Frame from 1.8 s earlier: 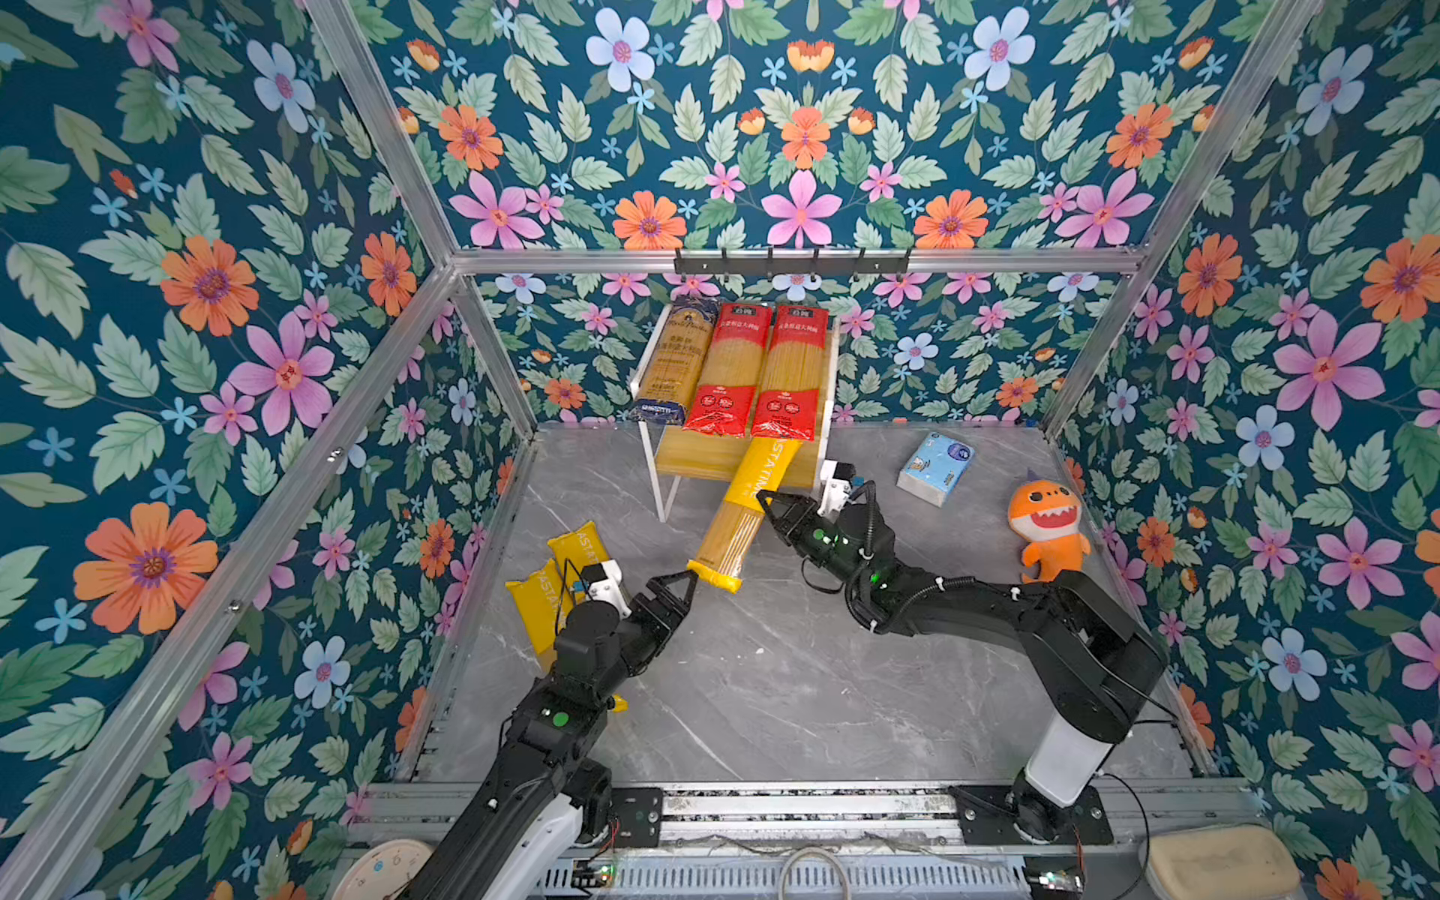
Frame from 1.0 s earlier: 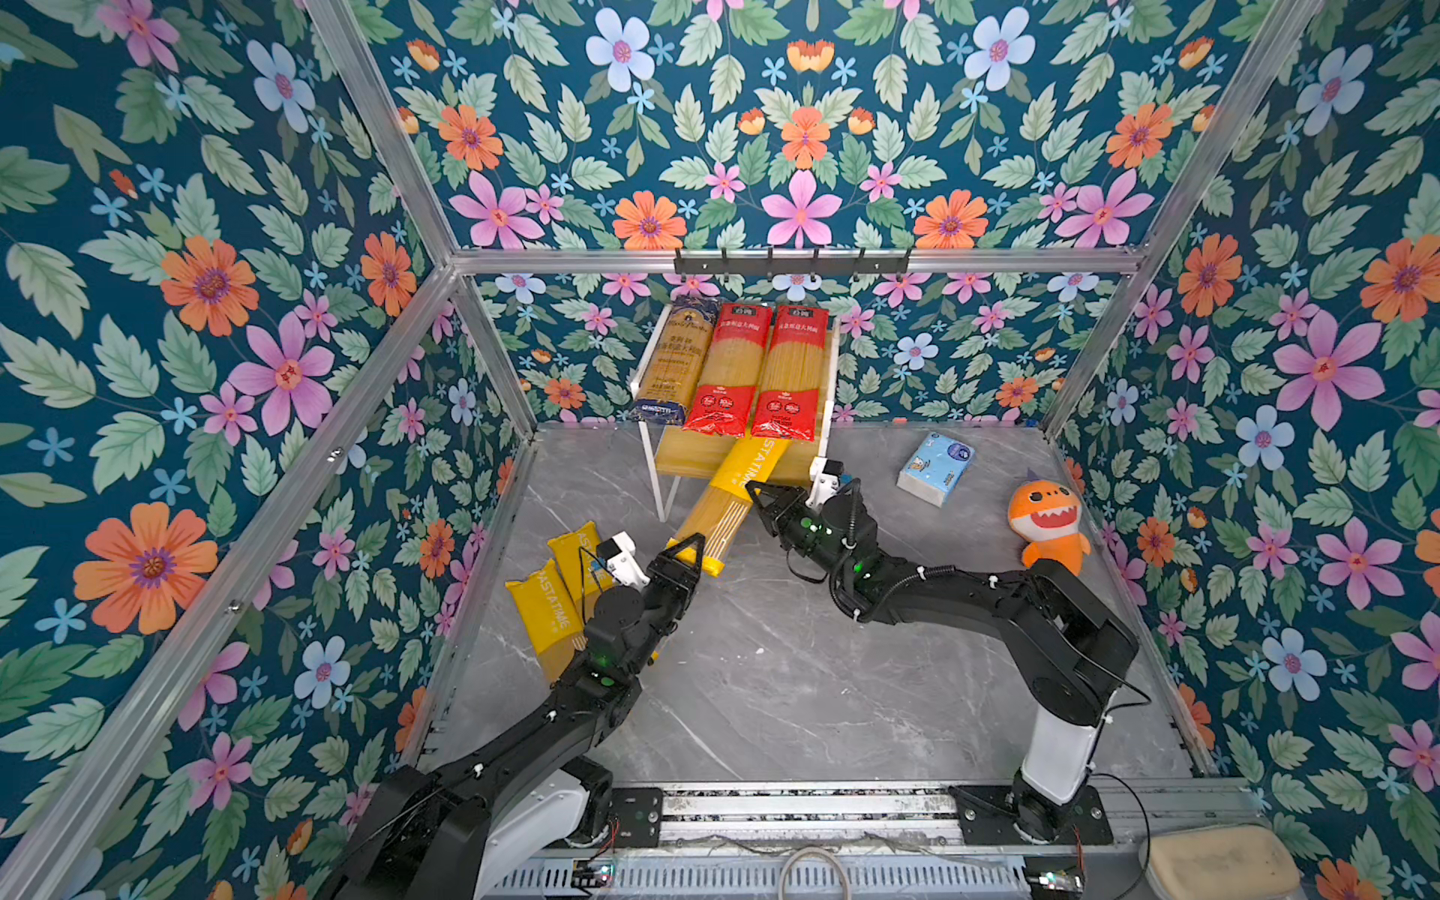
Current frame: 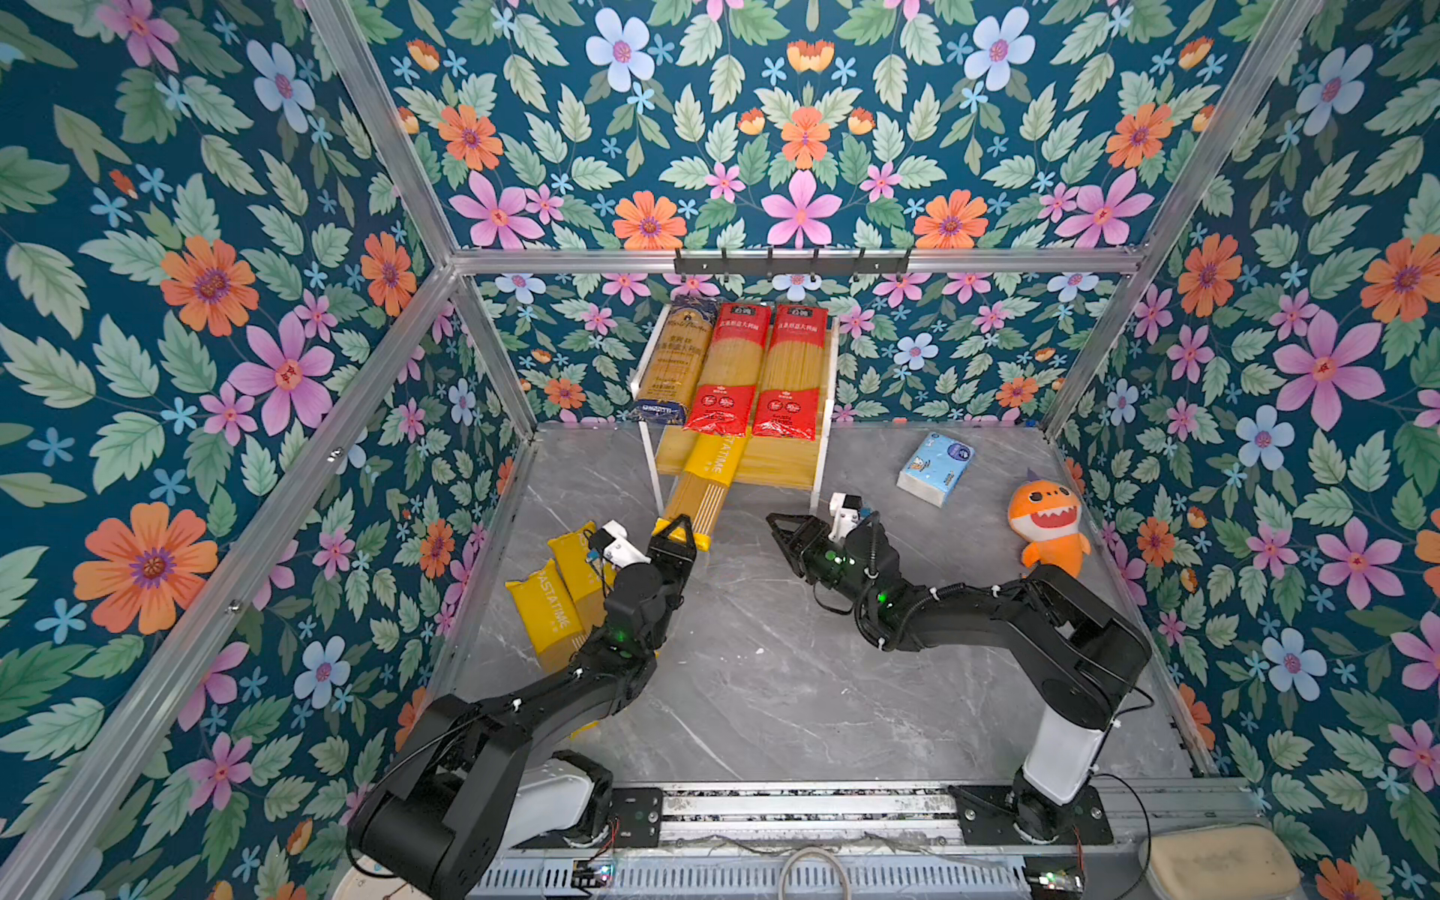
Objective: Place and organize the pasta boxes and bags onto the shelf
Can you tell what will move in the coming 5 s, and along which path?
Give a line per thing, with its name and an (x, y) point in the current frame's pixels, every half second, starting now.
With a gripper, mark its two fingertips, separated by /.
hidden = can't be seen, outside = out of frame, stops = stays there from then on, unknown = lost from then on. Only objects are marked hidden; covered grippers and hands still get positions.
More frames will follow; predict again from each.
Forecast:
yellow spaghetti bag: (704, 477) (700, 445) (698, 430) stops
robot's left gripper: (682, 523)/(684, 517) (682, 481)/(685, 475) (677, 470)/(680, 463) (673, 474)/(678, 457) (663, 497)/(672, 475) (682, 475)/(694, 446) (672, 511)/(689, 474) (690, 492)/(696, 471) (683, 476)/(683, 472) (677, 479)/(678, 469) (672, 506)/(681, 476)
robot's right gripper: (769, 517)/(774, 531) (780, 542)/(786, 556) (777, 551)/(783, 564) (774, 553)/(780, 565) (760, 562)/(767, 574) stops

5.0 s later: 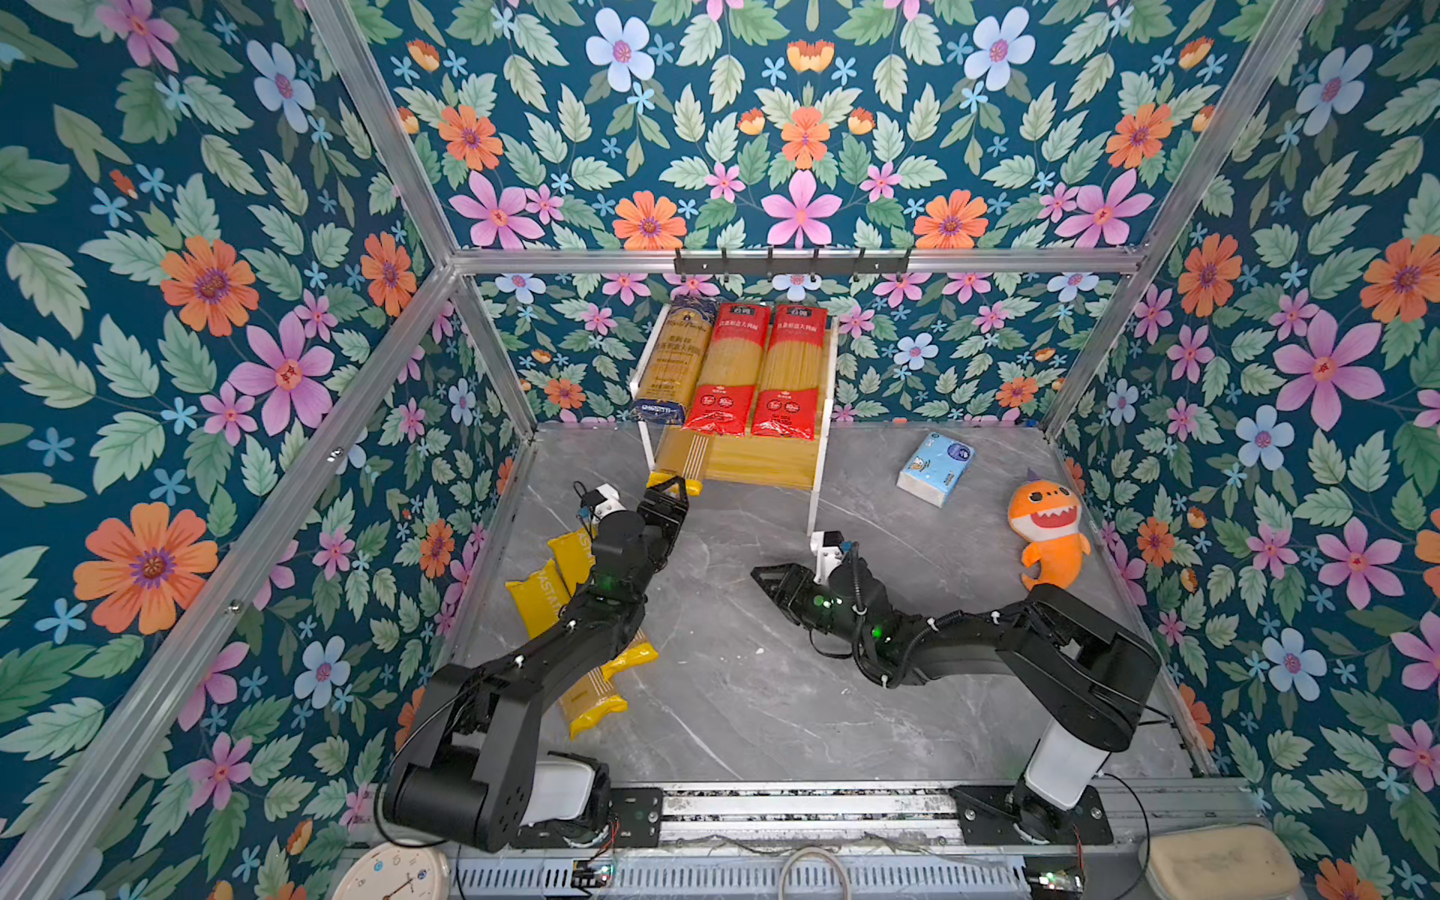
yellow spaghetti bag: (601, 594) (601, 594) (601, 594) (601, 594) (599, 594) (652, 612) (723, 630) (726, 632) (723, 632) (731, 636) (748, 611)
robot's left gripper: (671, 510)/(682, 480) (621, 575)/(655, 548) (581, 600)/(619, 571) (582, 602)/(618, 571) (581, 604)/(618, 574) (591, 603)/(627, 574) (646, 626)/(681, 604) (671, 637)/(703, 618) (682, 636)/(703, 624) (701, 622)/(713, 615) (679, 600)/(703, 586)
robot's right gripper: (753, 572)/(763, 583) (671, 612)/(685, 614) (633, 658)/(644, 658) (652, 642)/(666, 642) (635, 651)/(642, 651) (716, 655)/(717, 655) (751, 666)/(760, 667) (766, 615)/(787, 619) (728, 617)/(744, 620) (736, 622)/(737, 622) (749, 601)/(750, 602)

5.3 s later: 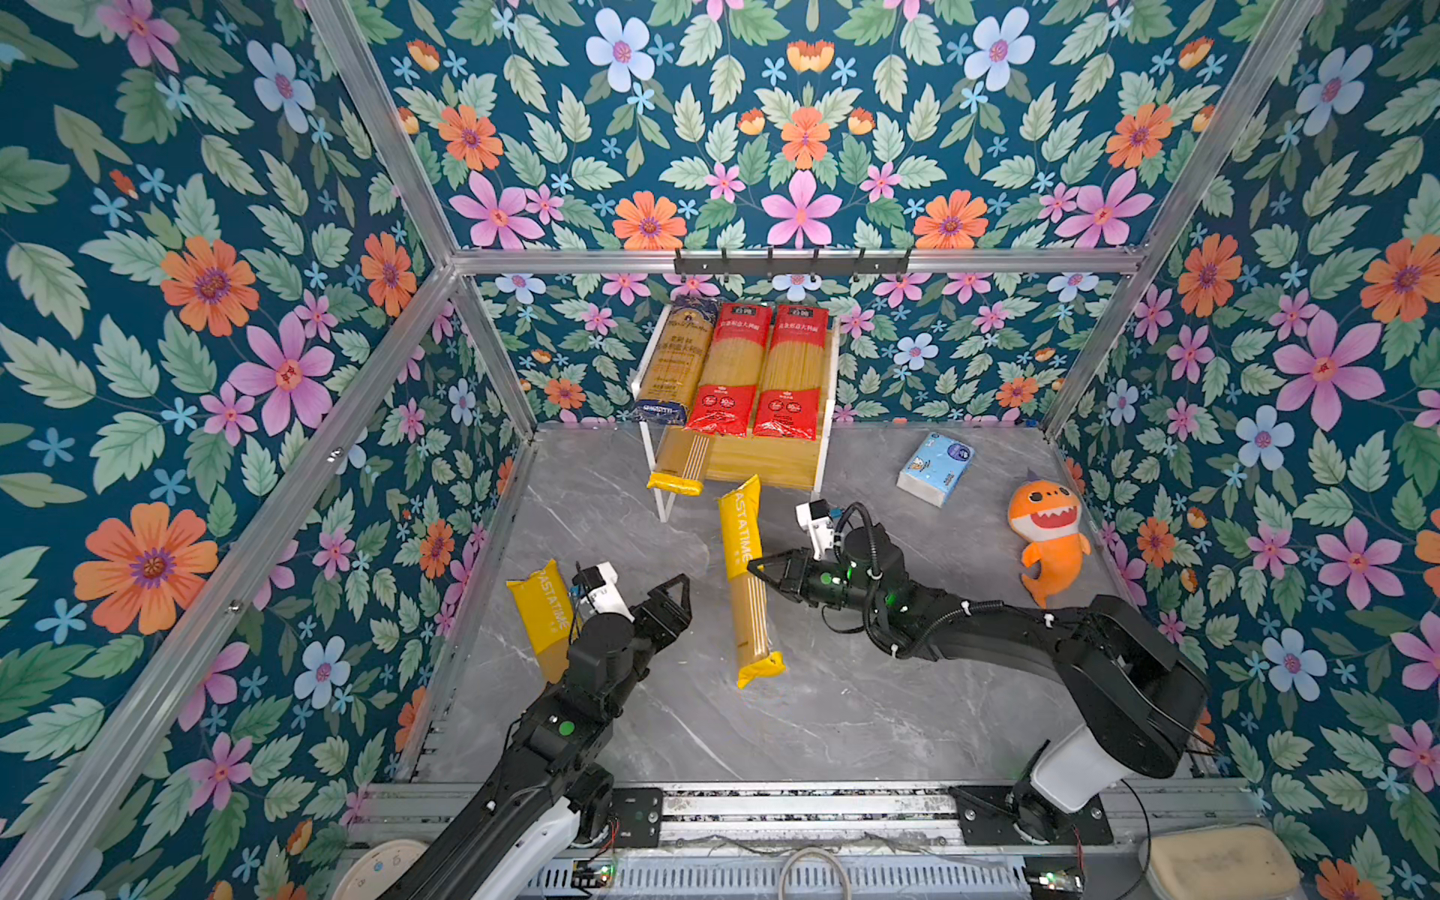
yellow spaghetti bag: (749, 578) (743, 528) (734, 490) (734, 488) (734, 487) (738, 491) (737, 493) (732, 493) (728, 493) (727, 488) (737, 470)
robot's left gripper: (659, 601)/(688, 580) (667, 605)/(684, 579) (700, 583)/(711, 558) (708, 557)/(712, 532) (721, 566)/(721, 539) (702, 547)/(700, 525) (713, 557)/(710, 531) (715, 542)/(711, 528) (709, 539)/(709, 533) (705, 527)/(706, 522) (722, 499)/(725, 494)
robot's right gripper: (749, 566)/(749, 566) (749, 501)/(750, 502) (744, 469)/(745, 470) (745, 466)/(745, 466) (742, 456)/(742, 457) (749, 478)/(749, 478) (739, 461)/(739, 461) (743, 479)/(743, 479) (746, 486)/(746, 487) (769, 493)/(768, 502) (792, 540)/(793, 550)

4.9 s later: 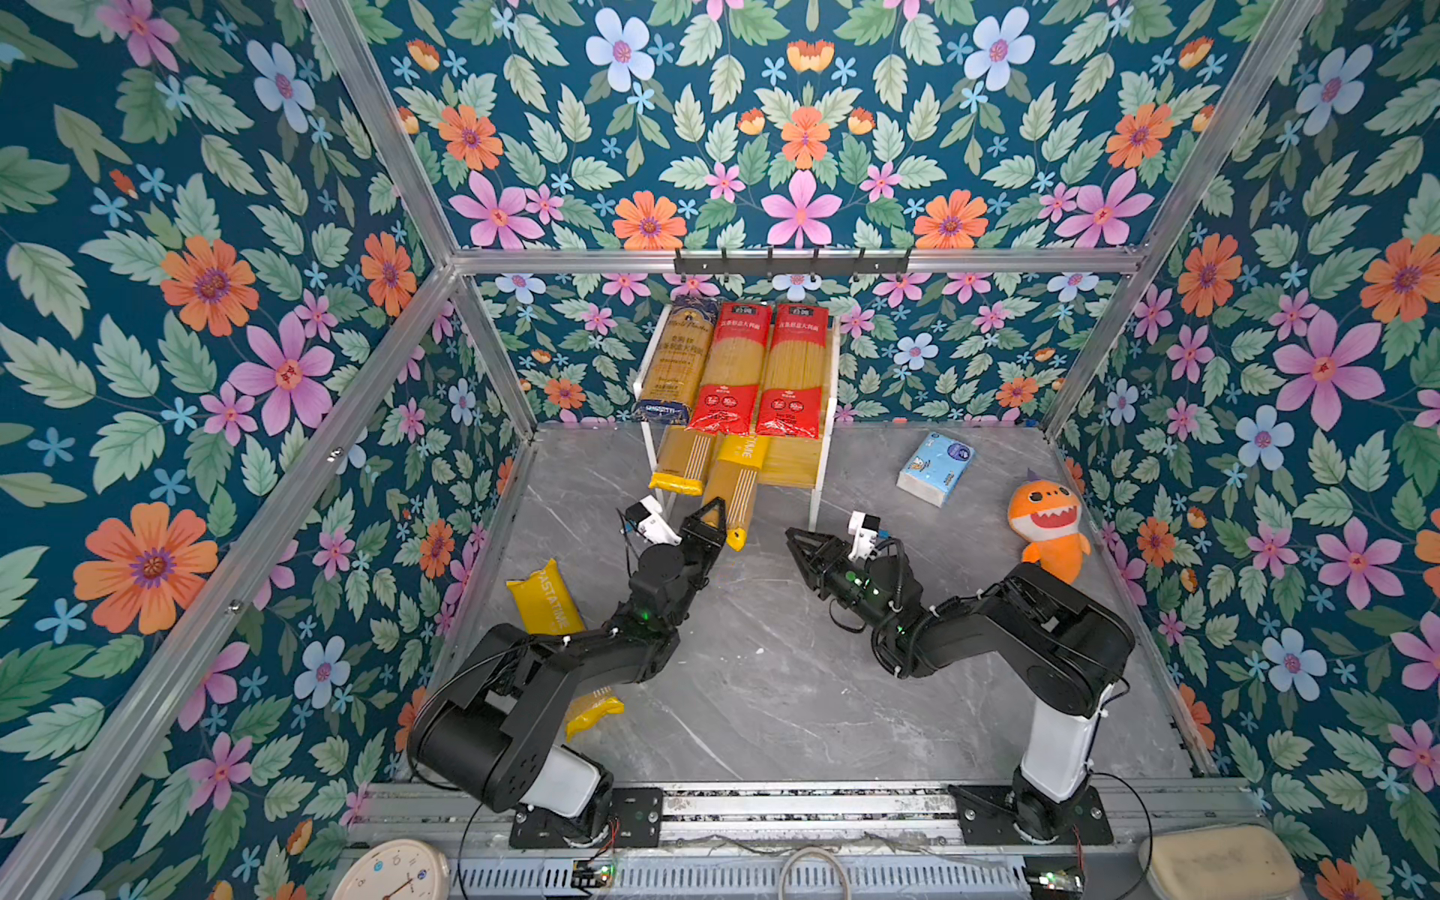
robot's left gripper: (718, 505)/(721, 500) (728, 475)/(731, 470) (716, 481)/(726, 463) (726, 512)/(735, 487) (725, 497)/(727, 486) (723, 485)/(724, 480) (717, 495)/(718, 489) (718, 490)/(721, 481) (712, 516)/(725, 491) (644, 579)/(680, 554) (552, 635)/(596, 592)
robot's right gripper: (789, 532)/(790, 541) (789, 548)/(791, 558) (788, 550)/(790, 559) (784, 549)/(785, 558) (784, 550)/(786, 559) (782, 552)/(784, 561) (781, 553)/(783, 562) (779, 556)/(781, 565) (773, 562)/(775, 571) (732, 591)/(738, 599) (732, 606)/(742, 612)

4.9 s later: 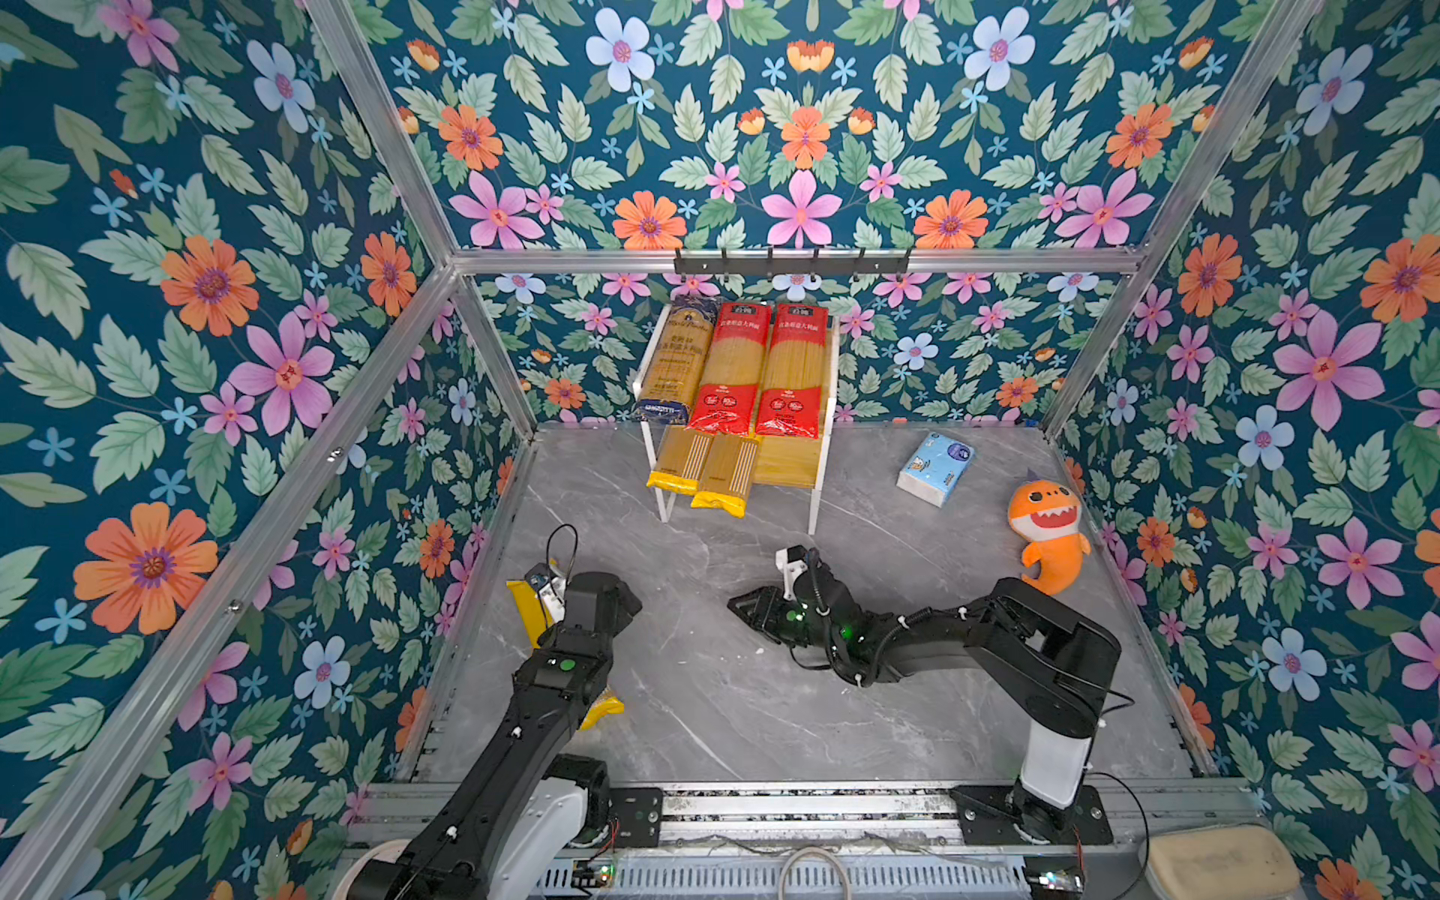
yellow spaghetti bag: (562, 643) (563, 643) (584, 630) (616, 607) (619, 607) (653, 608) (696, 610) (702, 610) (709, 612) (734, 617) (761, 599)
robot's left gripper: (572, 625)/(616, 587) (524, 672)/(558, 622) (578, 649)/(610, 612) (598, 641)/(630, 605) (584, 644)/(608, 606) (643, 623)/(669, 596) (653, 612)/(683, 588) (664, 625)/(687, 607) (687, 612)/(694, 605) (685, 606)/(696, 596) (681, 598)/(693, 589)
robot's right gripper: (730, 604)/(739, 610) (729, 608)/(739, 613) (726, 605)/(737, 610) (705, 600)/(718, 604) (676, 597)/(690, 599) (690, 645)/(702, 647) (729, 634)/(743, 640) (716, 599)/(733, 605) (717, 601)/(722, 603) (740, 608)/(741, 609) (763, 588)/(764, 588)

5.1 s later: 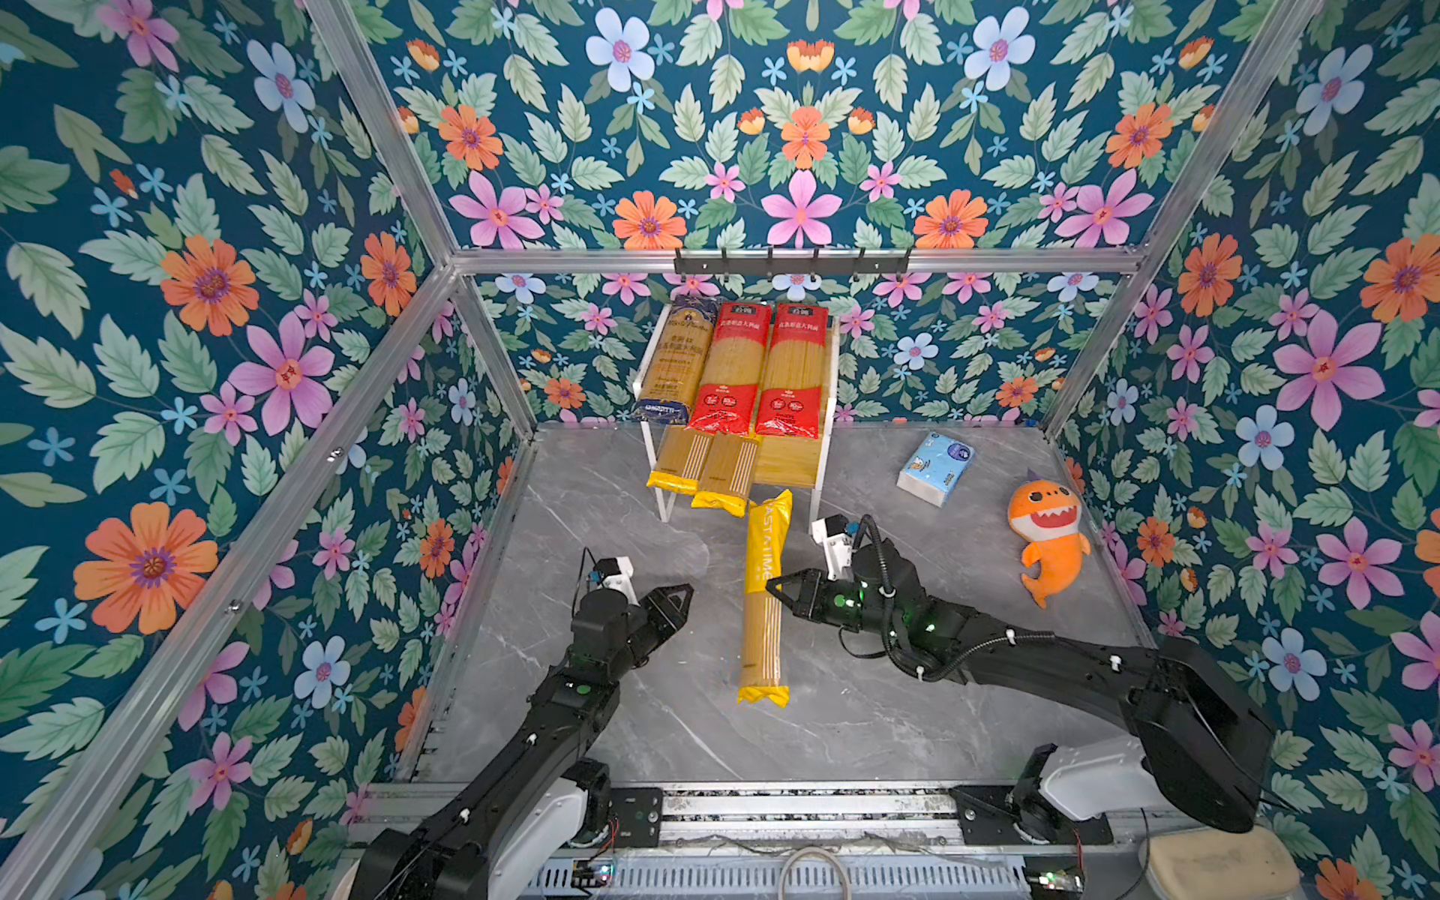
yellow spaghetti bag: (765, 596) (766, 544) (767, 507) (767, 504) (767, 501) (767, 491) (782, 467) (790, 461) stops
robot's left gripper: (681, 599)/(693, 589) (683, 593)/(698, 575) (717, 579)/(727, 561) (741, 555)/(743, 545) (743, 540)/(743, 539) (744, 533)/(745, 530) (769, 502)/(771, 499) (769, 505)/(777, 490) (744, 525)/(756, 510) (731, 510)/(738, 503) (734, 511)/(745, 502)
robot's right gripper: (767, 585)/(768, 585) (782, 522)/(782, 523) (770, 487)/(771, 487) (773, 483)/(773, 484) (787, 484)/(788, 486) (808, 485)/(812, 491) (842, 510)/(848, 516) (843, 523)/(850, 529) (822, 539)/(829, 545) (787, 522)/(793, 527) (790, 519)/(797, 524)

